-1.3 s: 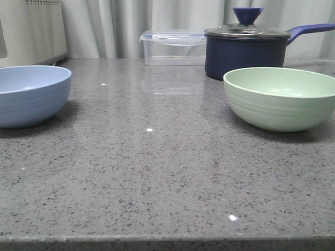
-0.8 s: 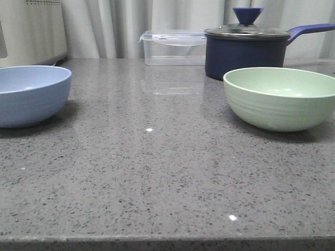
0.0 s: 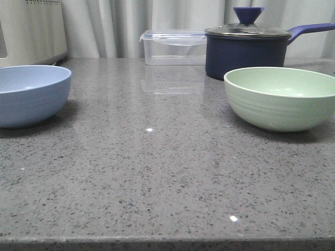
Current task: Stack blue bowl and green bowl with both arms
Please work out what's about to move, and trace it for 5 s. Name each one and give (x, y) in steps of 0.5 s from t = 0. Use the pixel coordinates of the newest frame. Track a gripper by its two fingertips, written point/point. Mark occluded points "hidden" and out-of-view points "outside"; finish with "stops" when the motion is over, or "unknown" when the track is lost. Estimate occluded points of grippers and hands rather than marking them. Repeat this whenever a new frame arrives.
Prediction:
green bowl: (282, 99) (282, 99) (282, 99) (282, 99) (282, 99) (282, 99) (282, 97) (271, 84) (223, 72) (157, 83) (153, 91)
robot's right gripper: outside outside outside outside outside (318, 46)/outside (315, 66)/(333, 69) (322, 67)/(324, 67) (253, 40)/(255, 40) (194, 54)/(196, 55) (185, 61)/(198, 62)

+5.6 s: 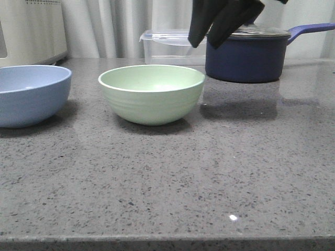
blue bowl: (17, 97) (17, 97) (17, 97) (17, 97) (17, 97) (17, 97) (17, 97) (15, 96) (45, 48) (103, 37) (136, 50)
robot's left gripper: outside outside outside outside outside outside outside outside outside outside (107, 9)/(108, 8)
robot's right gripper: (196, 18)/(212, 22) (232, 43)/(232, 43) (211, 78)/(211, 78) (199, 88)/(199, 88) stops

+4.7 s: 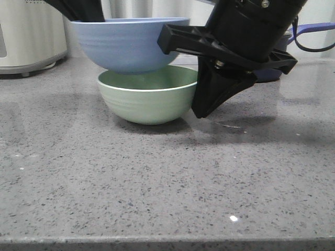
blue bowl: (131, 45) (139, 52) (146, 63) (148, 74) stops
robot's left gripper: outside (108, 9)/(110, 8) (102, 10)/(124, 5) (100, 4)/outside outside outside outside outside outside outside outside
robot's right gripper: (198, 87)/(198, 87) (198, 87)/(198, 87) (198, 88)/(198, 88) (198, 88)/(198, 88) (221, 68)/(221, 68) (319, 44)/(319, 44) outside outside outside stops

